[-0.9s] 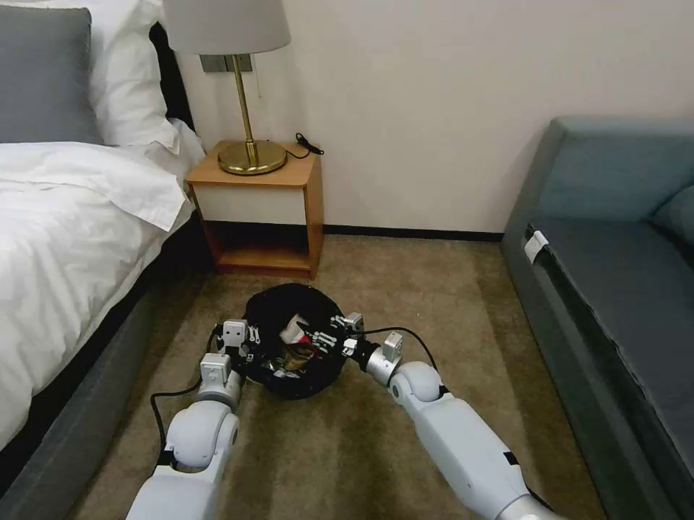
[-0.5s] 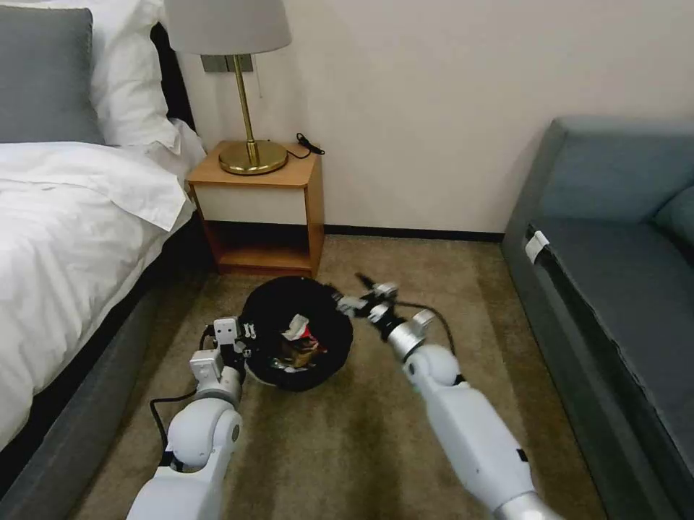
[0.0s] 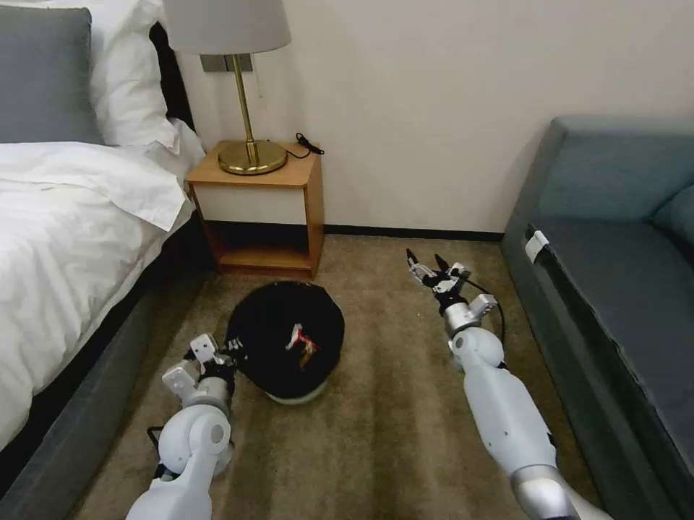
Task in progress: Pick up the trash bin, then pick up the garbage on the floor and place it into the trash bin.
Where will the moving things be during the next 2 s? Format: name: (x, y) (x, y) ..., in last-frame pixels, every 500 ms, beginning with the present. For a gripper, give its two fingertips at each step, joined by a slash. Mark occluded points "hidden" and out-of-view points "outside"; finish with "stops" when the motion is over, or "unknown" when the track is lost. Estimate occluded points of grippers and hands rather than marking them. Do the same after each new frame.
trash bin with black liner: (285, 342) (280, 362) stops
robot's left gripper: (238, 334)/(239, 333) (231, 357)/(243, 348) (192, 317)/(233, 309) (203, 304)/(257, 318) (201, 315)/(256, 329)
robot's right gripper: (437, 255)/(410, 250) (430, 254)/(402, 250) (444, 264)/(414, 259) (482, 314)/(444, 304) (480, 336)/(440, 326)

